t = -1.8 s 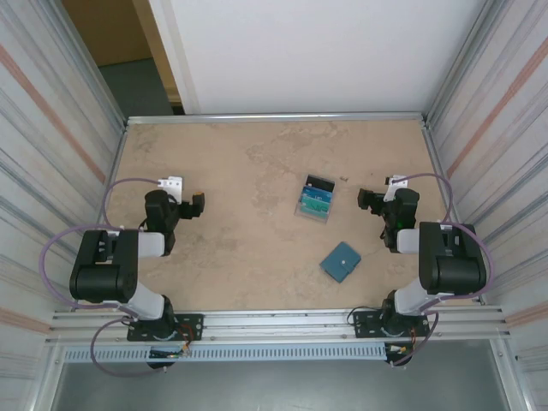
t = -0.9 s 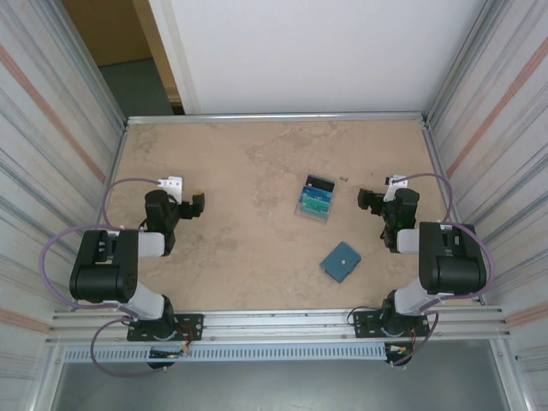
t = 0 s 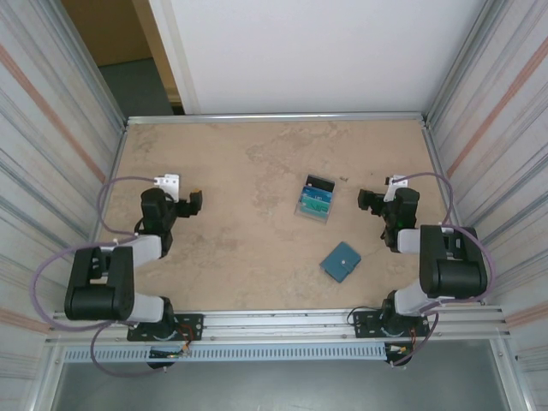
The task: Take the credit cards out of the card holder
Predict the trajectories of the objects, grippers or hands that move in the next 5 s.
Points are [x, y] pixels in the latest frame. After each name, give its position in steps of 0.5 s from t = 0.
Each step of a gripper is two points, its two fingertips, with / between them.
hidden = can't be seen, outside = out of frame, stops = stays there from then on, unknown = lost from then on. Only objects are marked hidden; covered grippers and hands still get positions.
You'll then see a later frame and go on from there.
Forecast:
blue card holder: [341, 262] [341, 262] [341, 262] [341, 262] [341, 262] [341, 262] [342, 261] [336, 256] [325, 245] [317, 231] [313, 224]
robot's left gripper: [165, 187]/[195, 188] [161, 175]/[193, 173] [241, 197]/[270, 207] [304, 229]/[327, 250] [325, 250]/[345, 273] [331, 249]/[349, 273] [330, 250]/[347, 275] [330, 251]/[343, 270] [308, 242]/[323, 257] [306, 230]/[323, 242] [305, 224]/[322, 236]
robot's right gripper: [365, 190]/[393, 192] [376, 177]/[406, 183] [376, 185]/[405, 198] [381, 199]/[411, 215] [387, 204]/[416, 221] [393, 204]/[422, 223] [393, 204]/[421, 223] [390, 204]/[418, 223] [365, 208]/[389, 226] [334, 218]/[349, 232] [320, 214]/[331, 224]

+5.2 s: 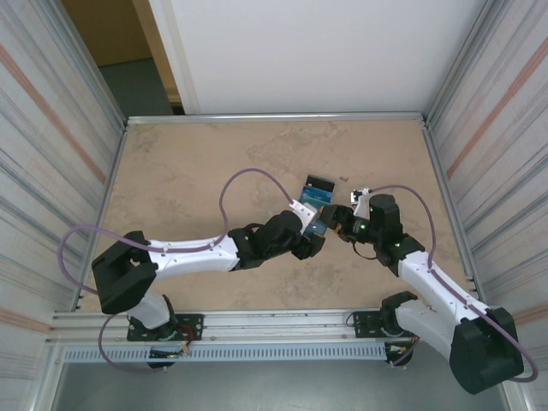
blue card holder: [313, 223] [307, 219] [301, 218] [295, 212] [289, 214] [287, 215] [284, 218] [281, 216] [278, 212] [275, 209] [272, 205]
robot's left gripper: [305, 223]/[322, 235] [295, 219]/[316, 232] [264, 205]/[293, 219] [219, 192]/[245, 195] [247, 206]/[261, 214] [271, 216]/[278, 226] [276, 217]/[279, 225] [278, 221]/[279, 224] [277, 222]/[278, 224] [271, 215]/[272, 216] [268, 210]/[270, 211]
robot's right gripper: [316, 214]/[323, 221] [310, 213]/[311, 214] [305, 207]/[307, 209] [299, 202]/[301, 203] [291, 204]/[292, 204] [288, 204]/[289, 204] [285, 206]/[286, 205] [284, 206]/[285, 205] [284, 206]/[288, 204] [291, 199]/[300, 197] [282, 202]/[292, 200]

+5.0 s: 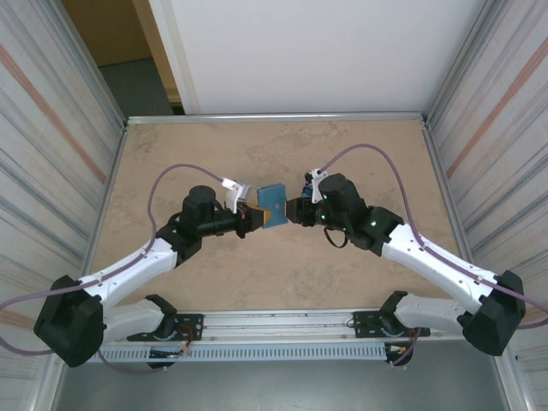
robot's right gripper: [285, 204]/[295, 203] [272, 200]/[280, 199] [271, 200]/[281, 199] [269, 202]/[279, 201] [272, 202]/[280, 201] [274, 202]/[278, 201] [279, 200]/[282, 199] [291, 198]/[306, 198] [297, 206]/[307, 199] [282, 217]/[292, 205] [288, 208]/[294, 201]

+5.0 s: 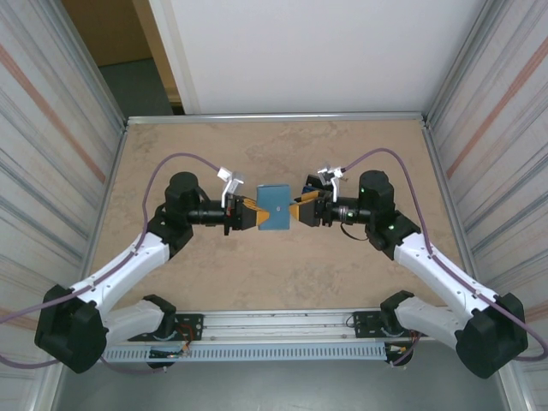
blue card holder: [274, 206] [273, 206] [273, 207] [274, 208] [278, 210] [284, 207] [292, 203] [296, 200] [294, 200] [289, 200] [286, 200]
robot's left gripper: [268, 211]/[269, 213] [267, 209]/[268, 211] [268, 211]/[268, 213] [270, 213]/[270, 215] [273, 215]/[273, 218] [272, 206]/[277, 222] [260, 199]/[281, 210] [255, 191]/[278, 194] [269, 191]/[293, 196] [265, 197]/[287, 200] [269, 203]/[279, 204]
robot's right gripper: [290, 208]/[294, 202] [290, 207]/[292, 202] [291, 208]/[293, 202] [290, 213]/[292, 206] [289, 213]/[290, 209] [294, 208]/[295, 207] [303, 198]/[305, 198] stops

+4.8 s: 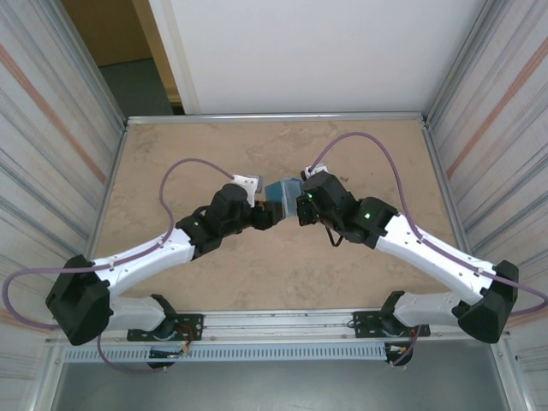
robot's left gripper: [266, 202]/[281, 204] [274, 202]/[277, 203] [284, 202]/[287, 203] stops
robot's right gripper: [299, 200]/[301, 199] [300, 203]/[301, 203] [296, 203]/[297, 202] [295, 202]/[298, 202] [292, 202]/[303, 201] [294, 199]/[303, 198] [296, 198]/[301, 197] [293, 198]/[298, 197] [285, 204]/[302, 200] [286, 203]/[304, 199] [298, 197]/[303, 196]

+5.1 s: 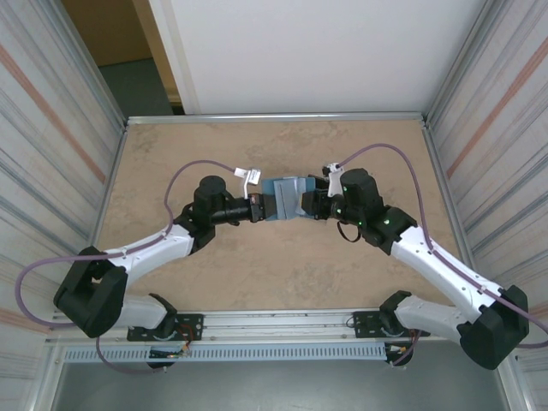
blue card holder: [289, 198] [289, 197] [290, 196] [290, 198] [292, 201] [296, 202] [289, 205] [292, 223] [289, 243] [294, 248] [298, 255]
robot's left gripper: [285, 201]/[286, 201] [284, 200]/[285, 200] [283, 199]/[284, 199] [284, 200]/[285, 200] [283, 203]/[284, 204] [279, 204]/[283, 208] [272, 205]/[285, 210] [239, 205]/[261, 207] [230, 207]/[256, 209] [236, 210]/[262, 214] [239, 213]/[266, 218]
robot's right gripper: [300, 196]/[306, 196] [294, 202]/[313, 198] [292, 203]/[311, 196] [296, 200]/[310, 196] [305, 198]/[306, 198] [307, 201]/[309, 200] [302, 203]/[303, 203] [301, 222]/[302, 222] [293, 239]/[295, 239] [302, 244]/[303, 245] [307, 247]/[315, 250]

